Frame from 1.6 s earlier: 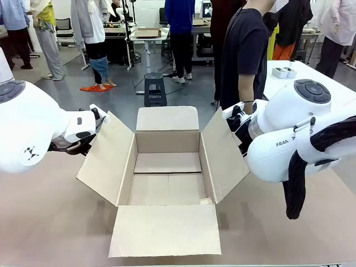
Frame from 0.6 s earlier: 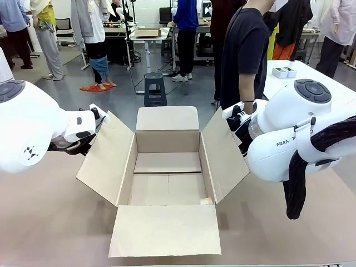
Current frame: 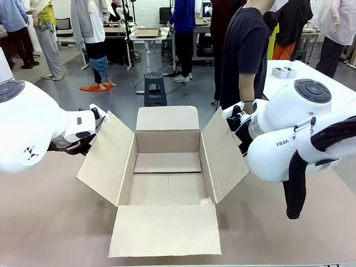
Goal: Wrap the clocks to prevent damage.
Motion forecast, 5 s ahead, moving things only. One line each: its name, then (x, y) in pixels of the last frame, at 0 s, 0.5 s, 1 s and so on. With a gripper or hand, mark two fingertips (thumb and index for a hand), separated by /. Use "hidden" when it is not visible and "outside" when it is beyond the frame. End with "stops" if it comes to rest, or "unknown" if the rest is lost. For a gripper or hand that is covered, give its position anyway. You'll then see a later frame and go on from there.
small white clock: (279, 73) (279, 73) (279, 73) hidden hidden hidden hidden (302, 87) stops
small white clock: (289, 72) (289, 72) (289, 72) hidden hidden hidden hidden (314, 87) stops
bubble wrap sheet: (311, 93) (311, 93) (311, 93) (311, 93) (311, 93) (311, 93) (311, 93) (311, 93) (311, 93) (309, 86) (303, 92)
hand on the left: outside outside (278, 77)/(282, 80) outside (289, 70)/(296, 73) (303, 73)/(310, 76) (315, 76)/(323, 80) (325, 82)/(334, 85) (354, 102)/(355, 106) outside (321, 104)/(326, 104)
hand on the right: outside outside outside outside outside outside (299, 76)/(307, 74) (305, 80)/(314, 77) outside (310, 68)/(318, 66) (288, 77)/(292, 78)
robot's left gripper: (107, 164)/(89, 153) (90, 129)/(72, 115) (77, 101)/(58, 82) (77, 103)/(58, 84) (78, 79)/(66, 69) (46, 68)/(47, 65) (24, 69)/(28, 66) (25, 71)/(28, 68) (31, 74)/(32, 72) (31, 76)/(32, 75) (31, 79)/(31, 79)
robot's right gripper: (246, 150)/(227, 163) (267, 111)/(245, 124) (292, 67)/(265, 82) (290, 80)/(264, 93) (287, 64)/(269, 66) (317, 57)/(309, 54) (330, 70)/(323, 70) (330, 73)/(323, 74) (324, 76)/(319, 77) (317, 81)/(317, 81) (318, 82)/(318, 82)

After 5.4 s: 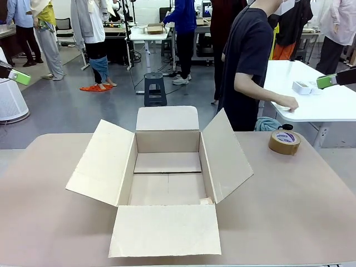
bubble wrap sheet: (301, 92) (303, 87) (306, 89) hidden hidden hidden hidden hidden (307, 85) (305, 87) (302, 90)
hand on the left: (290, 109)/(295, 108) (298, 86)/(301, 90) (329, 99)/(333, 100) outside outside outside outside outside (310, 72)/(320, 74) (310, 76)/(320, 78) (309, 83)/(320, 85)
hand on the right: outside (267, 72)/(270, 70) (289, 75)/(294, 73) outside outside outside outside outside outside outside (294, 82)/(304, 78)
robot's left gripper: (29, 81)/(29, 81) (29, 81)/(29, 81) (54, 97)/(54, 97) (77, 134)/(76, 134) (77, 133)/(77, 133) (91, 130)/(91, 130) (98, 144)/(98, 144) (98, 153)/(97, 152) (97, 155)/(97, 155) (98, 167)/(98, 167) (101, 171)/(101, 171)
robot's right gripper: (318, 84)/(318, 84) (318, 85)/(318, 85) (267, 103)/(267, 103) (245, 129)/(245, 129) (243, 127)/(243, 127) (233, 137)/(233, 137) (234, 147)/(234, 147) (233, 154)/(233, 154) (238, 166)/(238, 166) (233, 176)/(233, 176) (233, 177)/(233, 177)

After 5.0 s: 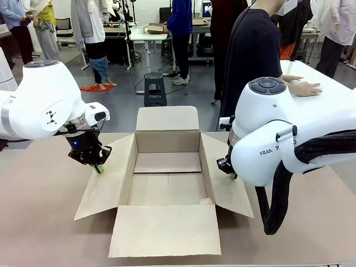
small white clock: hidden hidden hidden hidden hidden hidden hidden (177, 100) (161, 124) (160, 146) (160, 169)
small white clock: hidden hidden hidden hidden hidden hidden hidden (195, 100) (182, 124) (181, 146) (180, 168)
bubble wrap sheet: (302, 90) (290, 91) (290, 91) (289, 91) (286, 91) (268, 89) (224, 87) (185, 96) (171, 118) (170, 139) (169, 159)
hand on the left: (309, 83)/(320, 85) (291, 84)/(304, 86) (291, 84)/(303, 86) (284, 85)/(296, 88) (275, 87)/(286, 90) (256, 84)/(267, 88) (214, 79)/(218, 87) (173, 83)/(167, 97) (155, 99)/(148, 114) (148, 113)/(142, 125) (140, 127)/(136, 137)
hand on the right: (294, 82)/(304, 78) (281, 81)/(290, 79) (281, 81)/(291, 79) outside outside outside (222, 78)/(231, 82) (197, 84)/(205, 97) (187, 100)/(197, 115) (193, 114)/(200, 126) (198, 127)/(203, 137)
robot's left gripper: (101, 171)/(101, 171) (102, 178)/(102, 178) stops

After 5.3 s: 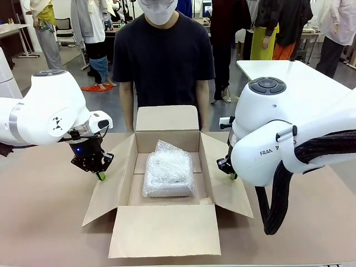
hand on the left: (135, 135)/(132, 144) (137, 136)/(134, 145) (140, 132)/(138, 141) (149, 123)/(148, 133) (156, 121)/(154, 131) (149, 123)/(148, 133) (142, 126)/(141, 135) (147, 118)/(147, 125) (146, 140)/(139, 154) (130, 189)/(118, 211) (147, 172)/(145, 185)
hand on the right: (202, 135)/(205, 144) (203, 135)/(206, 144) (201, 132)/(203, 140) (197, 126)/(198, 135) (193, 122)/(194, 132) (192, 117)/(191, 127) (191, 112)/(188, 122) (183, 118)/(181, 127) (172, 131)/(173, 139) (170, 130)/(173, 140) (167, 129)/(175, 142)
robot's left gripper: (102, 178)/(102, 178) (102, 178)/(102, 178) (101, 175)/(101, 175) (68, 149)/(68, 149) (58, 148)/(58, 148) (37, 138)/(38, 138) (26, 137)/(27, 137) stops
robot's right gripper: (233, 177)/(233, 177) (233, 177)/(233, 177) (232, 174)/(232, 174) (260, 147)/(259, 147) (271, 141)/(271, 141) (300, 148)/(300, 148) (332, 136)/(332, 136) (337, 143)/(337, 143) stops

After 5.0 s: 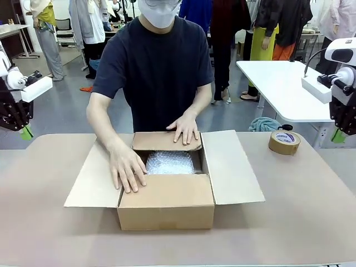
hand on the left: (147, 172)/(145, 185) (146, 162)/(140, 176) (151, 119)/(147, 125) (145, 133)/(142, 141) (138, 136)/(136, 145) (137, 137)/(136, 146) (142, 135)/(140, 144) (138, 136)/(136, 145) (137, 137)/(135, 146) stops
hand on the right: (167, 129)/(175, 142) (170, 159)/(189, 173) (171, 159)/(189, 176) (172, 160)/(188, 177) (172, 160)/(188, 176) (172, 160)/(189, 175) (172, 158)/(189, 175) (171, 155)/(188, 173) stops
robot's left gripper: (29, 138)/(29, 138) (29, 138)/(29, 138) (29, 138)/(29, 138) (29, 138)/(29, 138) (29, 138)/(29, 138) (40, 129)/(40, 129) (44, 154)/(44, 154) (43, 159)/(44, 159) (45, 160)/(45, 160) (61, 162)/(61, 162) (77, 167)/(77, 167)

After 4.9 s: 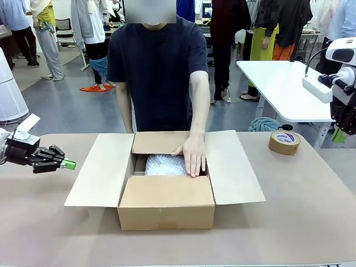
cardboard box: (166, 179) (166, 178) (166, 177) (167, 176) (170, 175) (178, 174) (182, 175) (183, 177) stops
hand on the right: (171, 154)/(188, 173) (171, 154)/(188, 173) (171, 155)/(188, 172) (171, 155)/(187, 172) (171, 155)/(187, 172) (171, 156)/(187, 173) (173, 155)/(188, 171) (183, 148)/(194, 161) (194, 141)/(199, 151) (201, 136)/(203, 145) (201, 136)/(204, 145)
robot's left gripper: (73, 166)/(73, 166) (88, 171)/(88, 171) (93, 156)/(93, 156) (96, 149)/(96, 149) (107, 148)/(107, 148) (123, 146)/(123, 146) (138, 148)/(138, 148) (140, 157)/(140, 157) stops

